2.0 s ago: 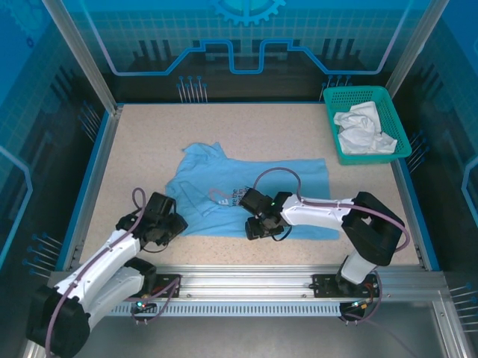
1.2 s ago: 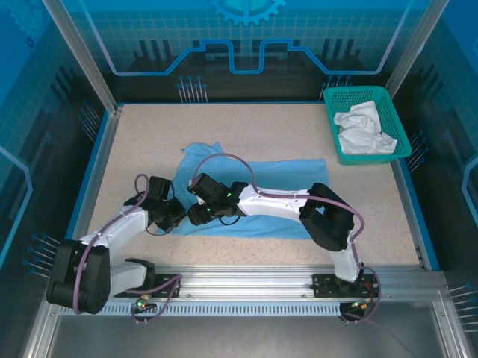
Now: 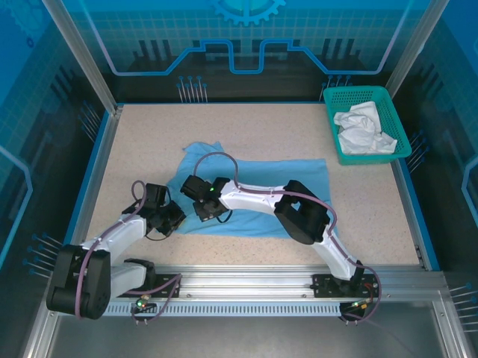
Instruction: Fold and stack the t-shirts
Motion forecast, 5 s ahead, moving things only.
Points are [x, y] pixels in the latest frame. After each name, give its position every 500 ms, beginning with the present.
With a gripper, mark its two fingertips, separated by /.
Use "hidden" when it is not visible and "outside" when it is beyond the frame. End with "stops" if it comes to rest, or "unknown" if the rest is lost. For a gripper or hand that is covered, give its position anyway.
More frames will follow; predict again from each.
robot's left gripper: [182, 219]/[183, 219] [182, 219]/[183, 219] [183, 219]/[183, 219] [183, 219]/[183, 219] [183, 194]/[185, 193] [194, 189]/[196, 187] [186, 181]/[194, 173] [211, 177]/[216, 173] [198, 160]/[214, 146] [199, 201]/[207, 196] [176, 226]/[185, 218]
robot's right gripper: [207, 213]/[211, 211] [210, 208]/[211, 208] [218, 195]/[218, 195] [219, 176]/[227, 177] [210, 188]/[212, 188] [216, 192]/[219, 192] [225, 183]/[232, 185] [225, 188]/[228, 189] [229, 189]/[235, 191] [236, 213]/[244, 214] [222, 226]/[230, 225]

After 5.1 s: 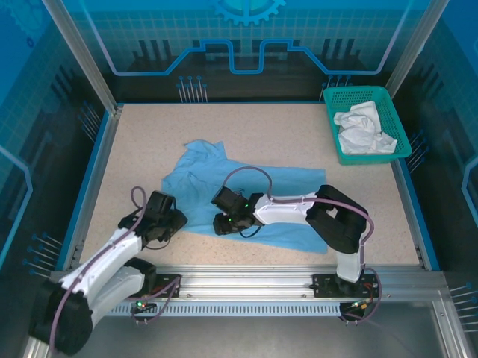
light blue t-shirt: [240, 200] [239, 203] [239, 204] [235, 207] [229, 216] stops
robot's left gripper: [173, 229]/[182, 220] [165, 231]/[176, 222] [138, 175]/[157, 161] [134, 186]/[152, 169] [133, 186]/[150, 168] [150, 185]/[166, 169] [156, 178]/[168, 162] [155, 176]/[162, 162] [160, 171]/[162, 166] [161, 165]/[161, 165] [162, 163]/[162, 163]
robot's right gripper: [219, 229]/[227, 227] [220, 235]/[230, 232] [176, 217]/[180, 217] [167, 237]/[170, 237] [159, 262]/[170, 257] [184, 203]/[195, 201] [285, 158]/[298, 163] [287, 162]/[300, 165] [292, 163]/[304, 166] [297, 166]/[308, 169] [298, 171]/[309, 173]

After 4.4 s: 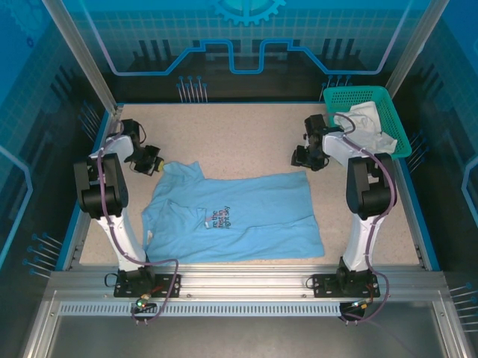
light blue t-shirt: [229, 216] [229, 215] [229, 214] [229, 213] [227, 196] [225, 199] [226, 206] [226, 211] stops
robot's left gripper: [161, 167]/[162, 167] [162, 163]/[162, 163] [163, 162]/[163, 161] [166, 148]/[166, 148] [172, 132]/[172, 132] [166, 152]/[166, 152] [149, 194]/[149, 193] [140, 211]/[145, 197] [167, 184]/[181, 169] [158, 188]/[169, 178] [145, 184]/[159, 170]
robot's right gripper: [296, 165]/[306, 167] [298, 169]/[309, 171] [300, 172]/[307, 173] [303, 171]/[303, 171] [301, 154]/[302, 154] [305, 167]/[306, 167] [312, 190]/[312, 190] [315, 193]/[325, 198] [289, 175]/[294, 176] [287, 186]/[292, 188] [294, 183]/[300, 186]

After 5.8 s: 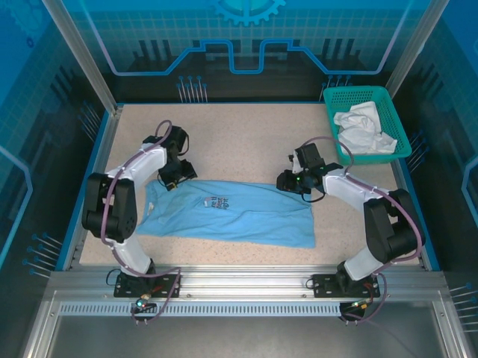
robot's left gripper: [176, 187]/[191, 180] [178, 190]/[189, 184] [183, 187]/[185, 185] [189, 202]/[194, 199] [175, 201]/[185, 192] [200, 195]/[205, 192] [192, 215]/[200, 210] [181, 190]/[185, 187] [157, 198]/[163, 193] [157, 178]/[167, 168] [176, 205]/[186, 197]
robot's right gripper: [279, 185]/[286, 186] [279, 186]/[285, 187] [278, 188]/[284, 189] [278, 188]/[284, 190] [277, 189]/[283, 190] [278, 189]/[284, 190] [279, 189]/[285, 190] [295, 187]/[300, 189] [302, 193]/[305, 194] [297, 180]/[303, 183] [285, 197]/[290, 199]

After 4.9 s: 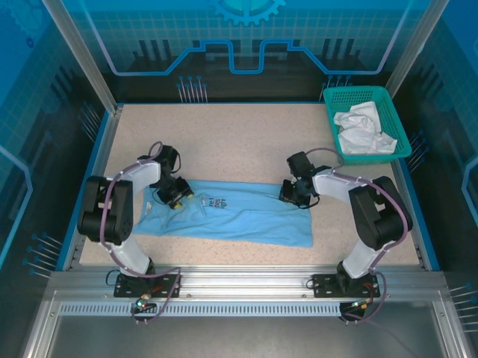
light blue t-shirt: [226, 211] [229, 211] [229, 211] [234, 202] [242, 188] [243, 186] [243, 183] [239, 185] [234, 187] [232, 189] [231, 183]
robot's left gripper: [180, 204]/[189, 198] [161, 198]/[178, 182] [171, 202]/[181, 192] [180, 177]/[190, 171] [215, 138]/[234, 131] [199, 135]/[216, 126] [200, 151]/[216, 143] [217, 143]/[235, 135] [199, 111]/[222, 100] [177, 162]/[194, 149] [203, 156]/[219, 148]
robot's right gripper: [283, 199]/[288, 200] [284, 196]/[292, 200] [271, 195]/[279, 197] [277, 196]/[286, 198] [286, 195]/[297, 198] [262, 218]/[272, 217] [254, 222]/[263, 221] [242, 224]/[251, 223] [207, 229]/[217, 230] [193, 218]/[206, 217] [244, 188]/[256, 191]

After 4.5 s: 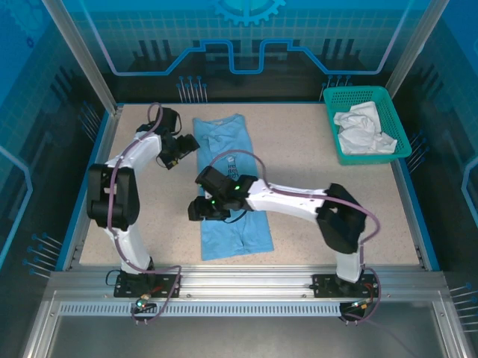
light blue t-shirt: [232, 189] [231, 183] [231, 180] [232, 180] [232, 180] [232, 180] [231, 183] [231, 187] [231, 188] [230, 175] [230, 162]
robot's left gripper: [178, 162]/[195, 150] [203, 156]/[220, 148] [210, 152]/[231, 144] [190, 195]/[208, 186] [190, 236]/[202, 229] [193, 239]/[202, 235] [199, 234]/[200, 234] [196, 256]/[197, 256] [203, 239]/[203, 238] [202, 190]/[202, 189] [204, 166]/[204, 165]
robot's right gripper: [193, 217]/[206, 217] [245, 188]/[257, 191] [266, 193]/[279, 197] [267, 232]/[280, 235] [262, 238]/[273, 240] [256, 241]/[266, 241] [263, 238]/[264, 238] [271, 249]/[271, 249] [267, 235]/[268, 235] [263, 188]/[264, 188] [256, 164]/[257, 164]

